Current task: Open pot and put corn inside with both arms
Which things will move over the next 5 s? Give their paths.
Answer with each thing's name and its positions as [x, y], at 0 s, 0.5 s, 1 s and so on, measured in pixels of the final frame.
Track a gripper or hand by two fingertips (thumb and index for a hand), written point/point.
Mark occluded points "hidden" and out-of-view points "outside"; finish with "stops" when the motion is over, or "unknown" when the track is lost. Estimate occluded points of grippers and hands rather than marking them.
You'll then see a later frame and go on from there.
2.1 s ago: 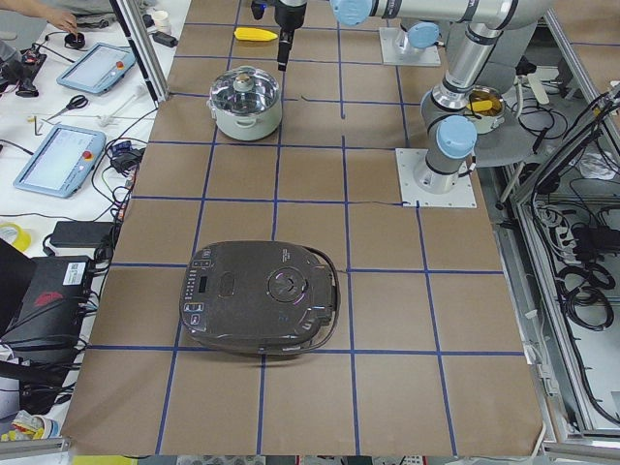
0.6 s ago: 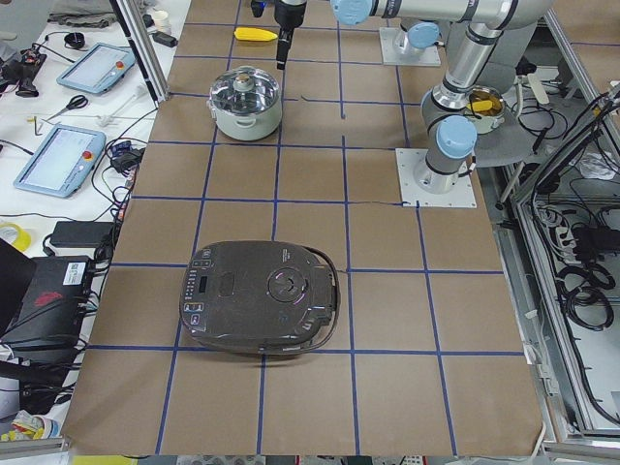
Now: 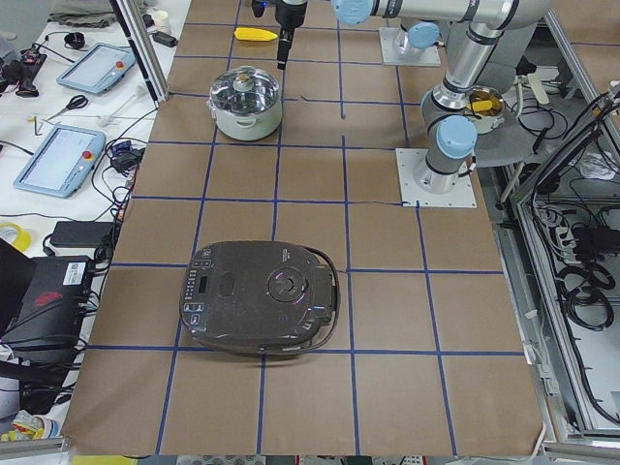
person's hand: outside outside outside outside [33, 50]/[29, 56] [33, 50]/[29, 56] [33, 50]/[29, 56] [33, 50]/[29, 56] [33, 50]/[29, 56] [27, 40]/[24, 46] [17, 21]/[14, 28]
robot's right gripper: outside outside outside [276, 1]/outside [270, 6]/outside [262, 21]/[267, 9] [257, 30]/[261, 18] [253, 39]/[258, 27] [254, 44]/[258, 32] [255, 45]/[258, 33] [256, 44]/[257, 38]

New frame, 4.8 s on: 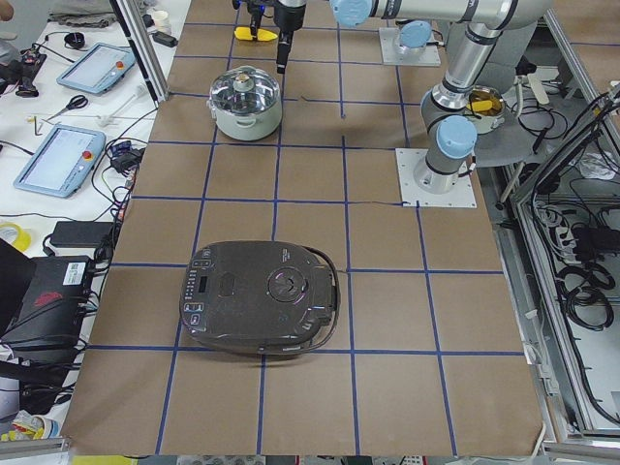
yellow corn cob: [255, 34] [251, 22] [250, 17] [249, 16] [248, 16] [248, 15] hidden hidden hidden hidden [233, 43]
glass pot lid: [244, 89] [244, 89] [244, 89] [244, 89] [244, 89] [244, 89] [244, 90] [242, 92] [241, 94] [245, 128] [252, 169]
person's hand: [12, 12]/[9, 18] [26, 38]/[22, 44] [32, 49]/[27, 56] [31, 51]/[26, 57] [30, 52]/[26, 58] [30, 53]/[25, 59] [31, 53]/[26, 58] [32, 50]/[28, 57] [34, 48]/[30, 55] [33, 50]/[28, 57] [31, 53]/[26, 59]
robot's left gripper: [280, 75]/[284, 56] [280, 77]/[284, 58] [271, 85]/[273, 65] [257, 85]/[258, 67] [246, 87]/[247, 69] [241, 91]/[242, 75] [241, 89]/[242, 78] [240, 87]/[242, 77] [236, 94]/[237, 84] [233, 126]/[236, 115] [244, 169]/[249, 157]
robot's right gripper: [255, 45]/[258, 37] [251, 35]/[253, 30] [252, 17]/[254, 13] [252, 17]/[254, 13] [253, 23]/[254, 19] [253, 27]/[254, 22] [253, 28]/[254, 23] [253, 30]/[254, 25] [251, 31]/[253, 26] [245, 32]/[247, 27] [234, 55]/[236, 50]

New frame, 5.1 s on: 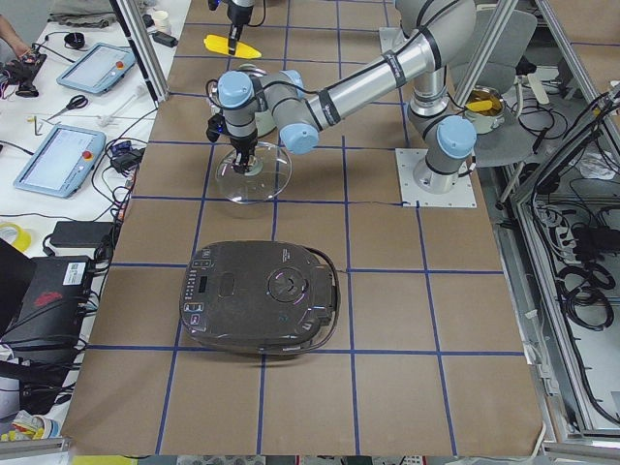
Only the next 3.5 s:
yellow corn cob: [232, 46] [240, 60] [247, 73] [247, 87] [245, 102] stops
glass pot lid: [254, 172] [256, 181] [259, 190] stops
robot's left gripper: [247, 174]/[252, 162] [253, 188]/[257, 176] [252, 191]/[258, 177] [248, 182]/[257, 161] [256, 139]/[264, 118] [270, 80]/[275, 60] [283, 58]/[285, 40] [281, 60]/[283, 42]
robot's right gripper: [233, 60]/[235, 54] [243, 82]/[244, 76] [250, 88]/[250, 81] [247, 86]/[246, 70] [246, 48]/[248, 33] [268, 1]/outside outside outside

